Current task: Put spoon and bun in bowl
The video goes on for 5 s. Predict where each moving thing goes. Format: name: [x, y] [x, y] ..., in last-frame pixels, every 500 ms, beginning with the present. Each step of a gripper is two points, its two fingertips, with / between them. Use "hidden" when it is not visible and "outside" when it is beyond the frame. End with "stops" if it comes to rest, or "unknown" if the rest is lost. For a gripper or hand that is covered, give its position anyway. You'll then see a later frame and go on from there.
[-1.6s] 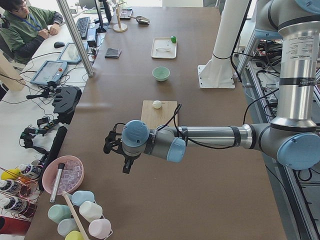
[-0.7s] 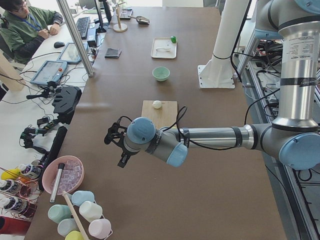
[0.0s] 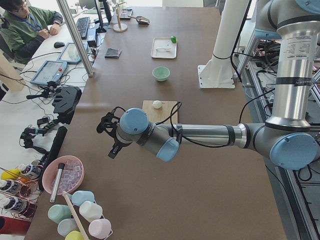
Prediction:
robot's left gripper: [114, 153]/[124, 137] [111, 145]/[123, 131] [116, 139]/[125, 124] [123, 130]/[129, 116] [130, 121]/[134, 107] stops
robot's right gripper: outside [147, 4]/[145, 1] [144, 28]/[145, 25] [150, 39]/[151, 34] [156, 47]/[157, 42] [158, 49]/[159, 45] [159, 48]/[160, 45] [159, 49]/[160, 46] [159, 49]/[160, 47] [159, 48]/[159, 47] [157, 52]/[158, 51]

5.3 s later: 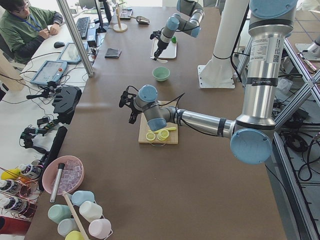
white spoon: [160, 60] [156, 67] [154, 70] [153, 69] [153, 69] [153, 69] [153, 69] [153, 70] [153, 70] [151, 67] [150, 62]
robot's left gripper: [131, 121]/[135, 108] [131, 121]/[135, 108] [133, 120]/[137, 107] [138, 114]/[142, 101] [140, 113]/[143, 101] [139, 113]/[142, 101] [137, 112]/[140, 100] stops
robot's right gripper: [154, 59]/[155, 58] [152, 66]/[153, 65] [152, 61]/[156, 57] [151, 52]/[154, 46] [151, 51]/[154, 45] [149, 54]/[153, 48] [145, 59]/[149, 53] [143, 66]/[147, 61] [147, 71]/[151, 67] [150, 72]/[152, 70] [146, 66]/[147, 66]

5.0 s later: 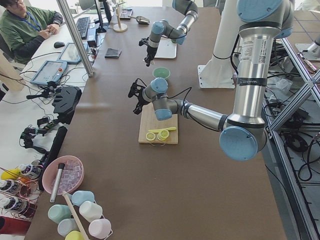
white spoon: [150, 61] [153, 62] [156, 62] [158, 63] [159, 68] [159, 72] stops
robot's left gripper: [134, 112]/[139, 100] [135, 114]/[139, 102] [135, 116]/[139, 104] [136, 117]/[140, 105] [136, 120]/[139, 108] [136, 121]/[139, 109] [136, 121]/[139, 109] [139, 115]/[142, 104] [149, 107]/[152, 96] [151, 107]/[155, 98] [152, 106]/[156, 101]
robot's right gripper: [146, 66]/[147, 65] [154, 66]/[154, 65] [158, 68]/[158, 68] [154, 65]/[154, 65] [156, 67]/[156, 67] [156, 68]/[156, 67] [154, 68]/[156, 64] [147, 62]/[151, 55] [141, 44]/[142, 37] [140, 36]/[140, 30] [140, 36]/[140, 30]

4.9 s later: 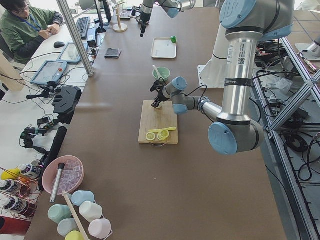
white bun: [157, 104] [156, 92] [156, 80] [156, 72] [161, 76] stops
robot's left gripper: [152, 106]/[155, 101] [154, 101]/[155, 99] [151, 79]/[152, 78] [152, 70]/[152, 69] [155, 75]/[159, 66] [145, 80]/[149, 71] [129, 102]/[137, 93] [128, 156]/[137, 143] [143, 178]/[149, 161] [156, 179]/[160, 161] [155, 178]/[160, 160]
robot's right gripper: [140, 36]/[140, 30] [140, 36]/[140, 30] [142, 35]/[142, 29] [143, 35]/[143, 29] [143, 35]/[143, 29] [143, 33]/[143, 27] [145, 19]/[144, 13] [156, 6]/[154, 1] [161, 4]/outside stops

